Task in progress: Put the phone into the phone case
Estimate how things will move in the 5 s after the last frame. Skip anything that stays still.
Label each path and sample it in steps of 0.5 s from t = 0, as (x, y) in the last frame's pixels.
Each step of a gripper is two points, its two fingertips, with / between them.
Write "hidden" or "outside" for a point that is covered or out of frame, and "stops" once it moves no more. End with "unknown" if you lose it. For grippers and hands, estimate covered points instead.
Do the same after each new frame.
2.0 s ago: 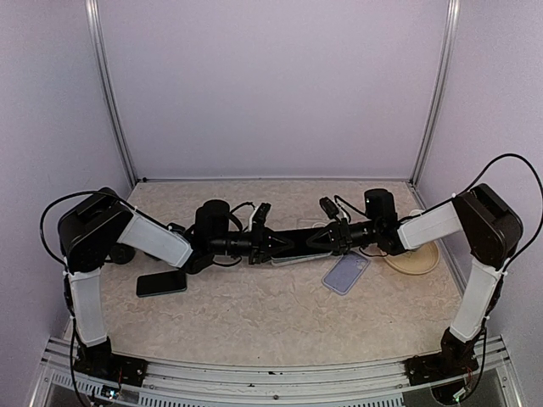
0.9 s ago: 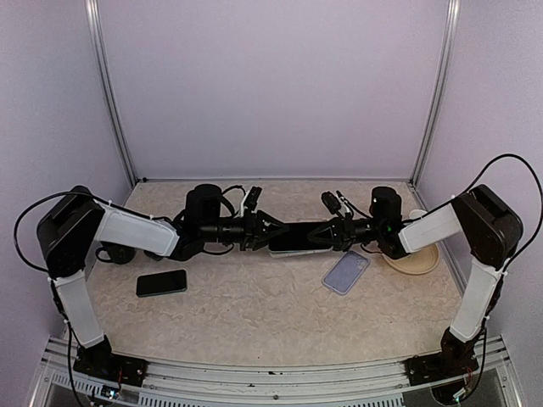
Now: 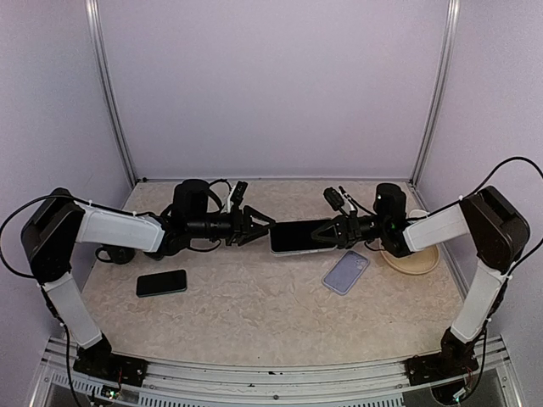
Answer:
black phone in clear case: (303, 237) (305, 238) (306, 238) (306, 239) (307, 239) (307, 238) (308, 239) (309, 240) stops
robot's left gripper: (267, 230)/(274, 224) (278, 237)/(282, 231) (281, 237)/(283, 235) (281, 237)/(283, 235) (282, 236)/(283, 234) (277, 235)/(277, 230) (277, 232)/(276, 228) (279, 234)/(279, 231) (281, 238)/(281, 235) (280, 235)/(282, 233) (281, 229)/(283, 227)

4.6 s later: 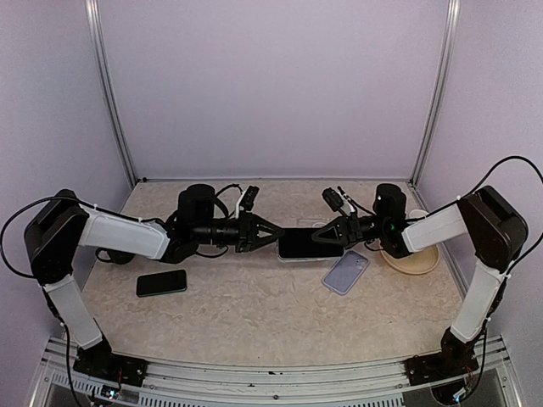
robot's left gripper: (280, 235)/(282, 232) (281, 230)/(282, 228) (271, 237)/(275, 230) (281, 247)/(284, 241) (283, 246)/(284, 245) (279, 242)/(282, 238) (279, 228)/(281, 223) (282, 231)/(285, 227) (284, 233)/(284, 232) (272, 231)/(279, 226) (260, 229)/(276, 225)

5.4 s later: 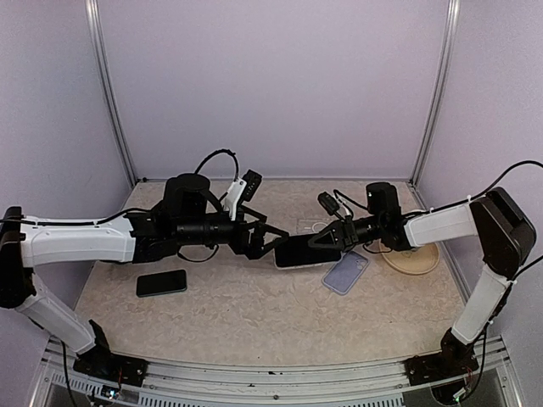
black phone in clear case: (307, 251) (307, 254) (307, 257) (306, 260) (304, 262) (303, 263) (302, 263) (301, 263) (296, 259) (284, 241) (260, 209)
robot's left gripper: (265, 219)/(286, 235) (276, 230)/(296, 261) (285, 237)/(299, 275) (293, 243)/(303, 283) (291, 243)/(302, 283) (290, 247)/(300, 285) (292, 252)/(299, 282) (288, 254)/(296, 284) (282, 252)/(291, 281) (269, 233)/(283, 258) (242, 208)/(263, 222)
robot's right gripper: (309, 245)/(308, 246) (309, 249)/(309, 250) (308, 250)/(308, 251) (306, 254)/(306, 254) (304, 256)/(304, 257) (302, 257)/(302, 257) (303, 258)/(302, 259) (306, 247)/(305, 251) (321, 230)/(322, 233) (330, 228)/(334, 231) (332, 228)/(344, 231)

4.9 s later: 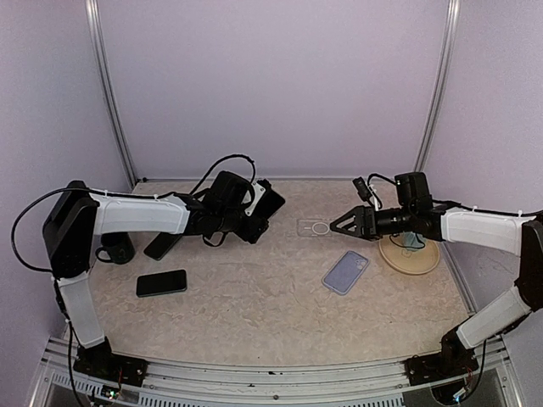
black phone in clear case: (262, 210) (246, 200) (233, 197) (222, 203) (217, 205) (216, 206) stops
robot's left gripper: (244, 212)/(265, 227) (233, 198)/(256, 204) (221, 203)/(244, 205) (211, 212)/(232, 212) (207, 211)/(228, 211) (205, 213)/(226, 212) (203, 213)/(226, 212) (201, 213)/(225, 211) (196, 203)/(224, 202) (200, 181)/(231, 181) (188, 191)/(221, 191)
robot's right gripper: (332, 226)/(344, 230) (333, 232)/(346, 235) (334, 235)/(347, 238) (334, 236)/(347, 240) (333, 236)/(347, 240) (333, 236)/(347, 240) (333, 236)/(346, 240) (333, 236)/(346, 240) (333, 236)/(346, 240) (337, 239)/(355, 241) (344, 235)/(367, 235)

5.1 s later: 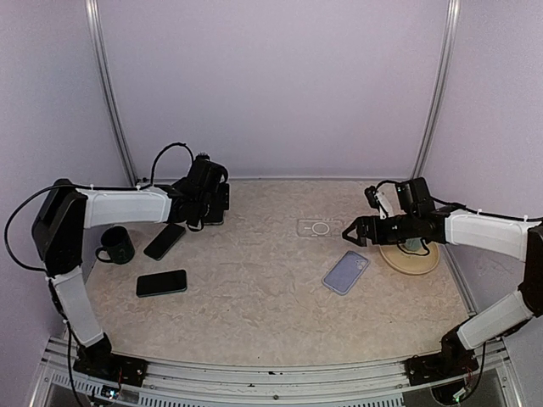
black phone with teal edge: (161, 283) (161, 283) (161, 283) (161, 283) (161, 283) (161, 283) (162, 283) (163, 283) (181, 277) (205, 267) (232, 259)
robot's left gripper: (188, 192)/(220, 192) (180, 209)/(214, 210) (161, 219)/(194, 218) (158, 238)/(189, 237) (153, 263)/(183, 253) (137, 275)/(164, 258) (129, 285)/(155, 266) (136, 285)/(162, 267) (154, 282)/(182, 267) (178, 273)/(207, 261) (204, 258)/(234, 251)
robot's right gripper: (344, 235)/(367, 235) (341, 236)/(362, 236) (341, 237)/(363, 237) (341, 236)/(363, 237) (338, 237)/(359, 237) (335, 240)/(357, 240) (334, 242)/(356, 241) (330, 238)/(352, 237) stops

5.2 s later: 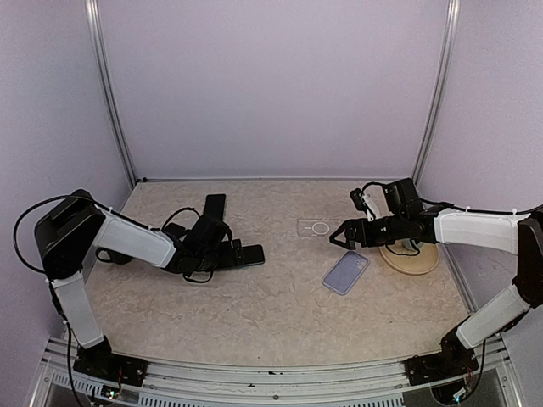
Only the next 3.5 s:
black phone with teal edge: (240, 257) (256, 254) stops
robot's left gripper: (212, 258)/(242, 252) (227, 249)/(257, 254) (224, 235)/(249, 255) (234, 238)/(250, 263) (233, 245)/(245, 270) (236, 246)/(245, 268) (243, 251)/(248, 264) (239, 244)/(250, 269)

